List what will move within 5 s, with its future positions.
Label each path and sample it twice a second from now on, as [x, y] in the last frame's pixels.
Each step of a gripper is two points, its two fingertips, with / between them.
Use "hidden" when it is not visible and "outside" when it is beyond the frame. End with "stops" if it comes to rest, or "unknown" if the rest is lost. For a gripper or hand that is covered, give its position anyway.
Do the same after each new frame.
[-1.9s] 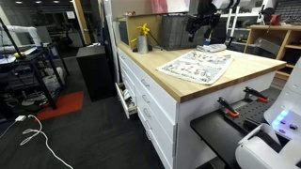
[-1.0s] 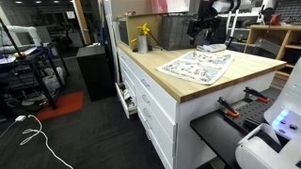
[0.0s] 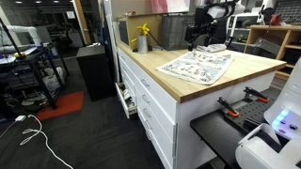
gripper: [205, 46]/[191, 50] [198, 56]/[185, 61] [194, 61]/[183, 68] [192, 65]/[182, 73] [199, 71]/[190, 80] [205, 74]/[196, 83] [211, 79]/[201, 88] [214, 81]/[203, 90] [214, 77]/[204, 87] [213, 79]/[207, 85] [211, 78]/[210, 79]

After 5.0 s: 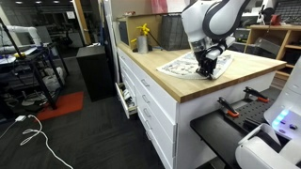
gripper: [211, 78]/[210, 79] [214, 71]/[206, 77] [211, 68]/[198, 77] [209, 71]/[196, 79] [210, 75]/[198, 83] [206, 74]/[194, 82] [205, 75]/[193, 82] [204, 78]/[193, 86] [199, 82]/[194, 85] [195, 82]/[194, 82] [198, 72]/[198, 72]

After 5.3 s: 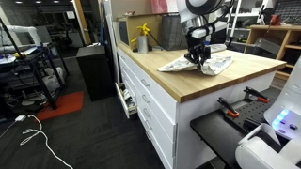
gripper: [201, 69]/[199, 70] [200, 67]/[199, 68] [197, 67]/[197, 67] [202, 69]/[199, 71] [211, 73]/[200, 78] [208, 77]/[194, 82] [205, 82]/[194, 85] [202, 82]/[199, 83] [200, 76]/[199, 76] [199, 61]/[199, 61] [195, 52]/[194, 52]

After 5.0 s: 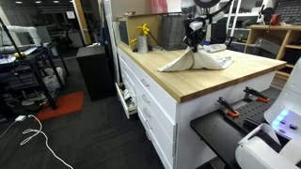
white patterned towel: [197, 61] [198, 60] [198, 59] [200, 59] [203, 59] [207, 58] [209, 57] [209, 57] [210, 57] stops
gripper: [195, 52]/[194, 52] [196, 46]/[195, 47] [198, 46]/[198, 46] [203, 49]/[203, 49] [212, 50]/[211, 50] [220, 48]/[220, 48] [223, 47]/[223, 47] [223, 47]/[223, 47] [223, 47]/[223, 47] [225, 45]/[225, 45] [229, 46]/[229, 46]

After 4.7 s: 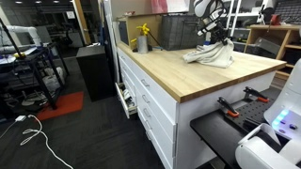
gripper: [226, 45]/[226, 45] [230, 48]/[230, 48] [233, 50]/[228, 52] [231, 44]/[221, 48] [221, 39]/[210, 43] [212, 40]/[201, 43] [208, 42]/[196, 45] [205, 42]/[193, 46] [204, 46]/[192, 50] [203, 49]/[191, 53] [203, 51]/[191, 55]

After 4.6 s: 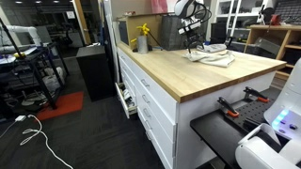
gripper: [203, 49]/[191, 53] [203, 52]/[191, 56] [201, 52]/[189, 56] [202, 52]/[190, 55] [199, 55]/[194, 56] [199, 52]/[199, 52] [199, 44]/[199, 44] [197, 41]/[197, 41] [200, 44]/[200, 44] [201, 42]/[200, 42] [198, 41]/[198, 41]

